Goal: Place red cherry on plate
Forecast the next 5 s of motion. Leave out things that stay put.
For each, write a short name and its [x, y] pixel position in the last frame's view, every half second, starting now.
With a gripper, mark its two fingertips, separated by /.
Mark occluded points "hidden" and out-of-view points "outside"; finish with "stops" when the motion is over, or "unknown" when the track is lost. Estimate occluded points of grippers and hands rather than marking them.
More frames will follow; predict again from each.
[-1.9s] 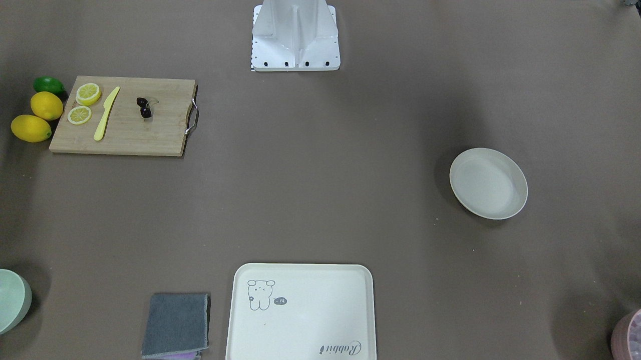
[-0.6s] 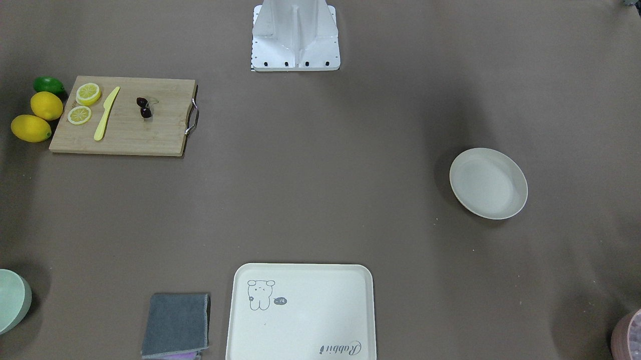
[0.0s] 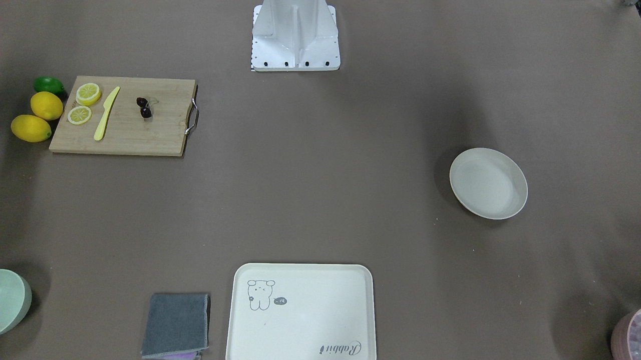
round cream plate: [489, 184] [489, 184] [489, 184] [489, 184] [489, 184] [489, 184] [487, 182] [483, 180] [451, 187] [388, 203] [353, 195]
robot's left gripper: outside outside outside [615, 167]/[578, 160] [549, 180]/[518, 175] [538, 188]/[508, 184] [534, 187]/[512, 184] [521, 185]/[520, 185] [518, 186]/[517, 186] [444, 204]/[443, 204] [354, 180]/[353, 180]

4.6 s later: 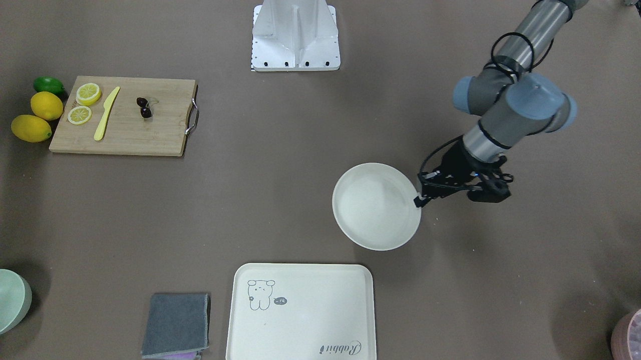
round cream plate: [377, 206] [348, 192] [319, 179] [296, 168] stops
pair of dark red cherries: [144, 107] [144, 107] [144, 107] [144, 107] [144, 107] [144, 107] [144, 107] [144, 107] [144, 107] [151, 109] [161, 111]
robot's left gripper: [421, 204]/[420, 204] [347, 175]/[346, 175] [334, 163]/[333, 163] [342, 166]/[336, 166] [390, 182]/[357, 178] [458, 201]/[420, 195] [491, 208]/[452, 202] [495, 208]/[456, 202] stops
robot's right gripper: outside outside outside [13, 145]/outside [87, 118]/[46, 123] [127, 110]/[89, 117] [154, 107]/[119, 115] [158, 113]/[126, 123] [156, 109]/[127, 118] [150, 113]/[140, 116] [147, 113]/[140, 116]

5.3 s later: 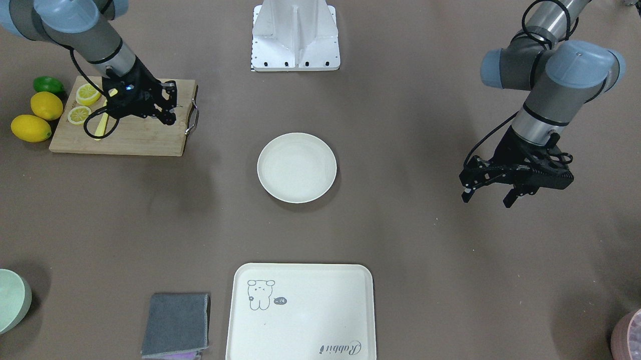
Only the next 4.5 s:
pair of dark red cherries: [167, 113] [209, 132] [252, 150] [294, 169] stops
robot's left gripper: [503, 206]/[465, 200] [510, 204]/[472, 200] [520, 205]/[482, 202] [541, 201]/[503, 200] [603, 190]/[564, 192] outside/[621, 171] outside outside outside outside
robot's right gripper: [171, 119]/[163, 122] [253, 146]/[244, 148] [296, 167]/[287, 168] [302, 166]/[284, 168] [249, 183]/[208, 183] [27, 196]/outside outside outside stops

